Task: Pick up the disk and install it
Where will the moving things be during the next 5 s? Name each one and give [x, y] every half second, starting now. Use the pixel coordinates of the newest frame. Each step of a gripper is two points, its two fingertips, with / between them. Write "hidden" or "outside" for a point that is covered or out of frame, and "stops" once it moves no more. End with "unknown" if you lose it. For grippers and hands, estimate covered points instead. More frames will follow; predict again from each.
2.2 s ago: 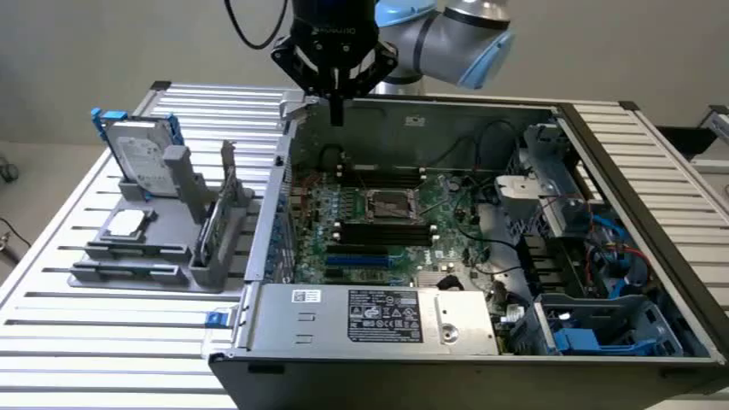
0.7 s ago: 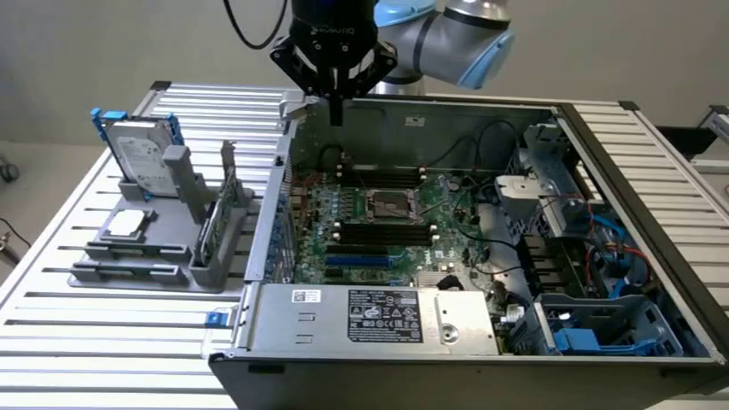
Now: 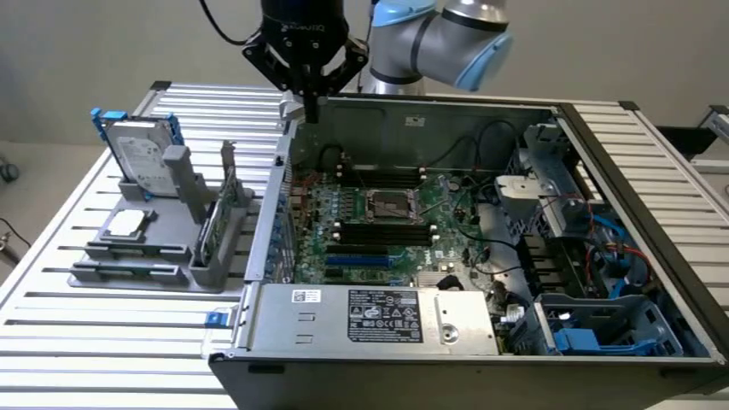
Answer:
gripper: [315, 122]/[315, 122] [296, 118]/[296, 118] [278, 113]/[278, 113] [261, 109]/[260, 109] [244, 105]/[243, 105] [227, 101]/[226, 101] [210, 97]/[210, 97] [194, 94]/[194, 94] [178, 93]/[178, 93] [162, 93]/[161, 93] [146, 94]/[145, 94]

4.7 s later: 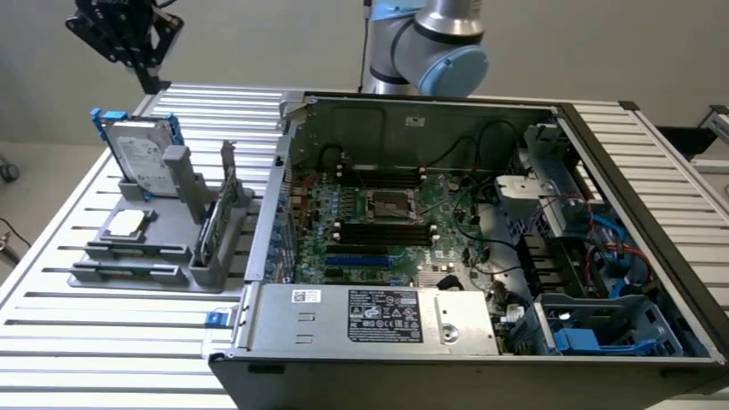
gripper: [156, 94]/[155, 94] [140, 94]/[139, 94] [125, 94]/[124, 94] [112, 93]/[112, 93] stops

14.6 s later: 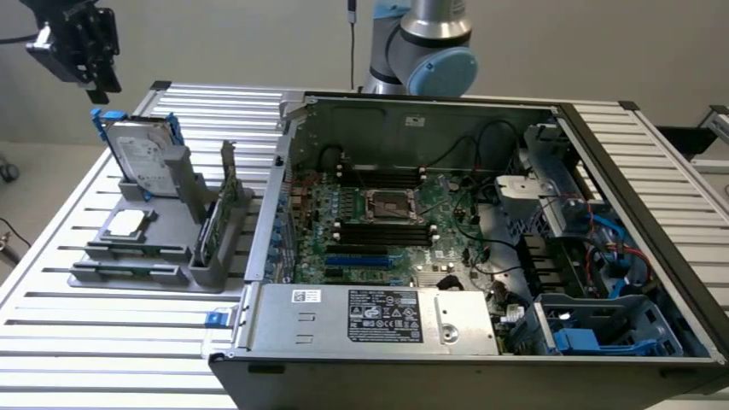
gripper: [113, 95]/[106, 104] [116, 91]/[102, 106] [117, 92]/[102, 109] [120, 98]/[105, 115] [123, 104]/[108, 122] [125, 110]/[111, 127] [127, 115]/[114, 133] [130, 121]/[117, 138] [132, 126]/[120, 143] [134, 130]/[121, 148] [134, 133]/[122, 151]

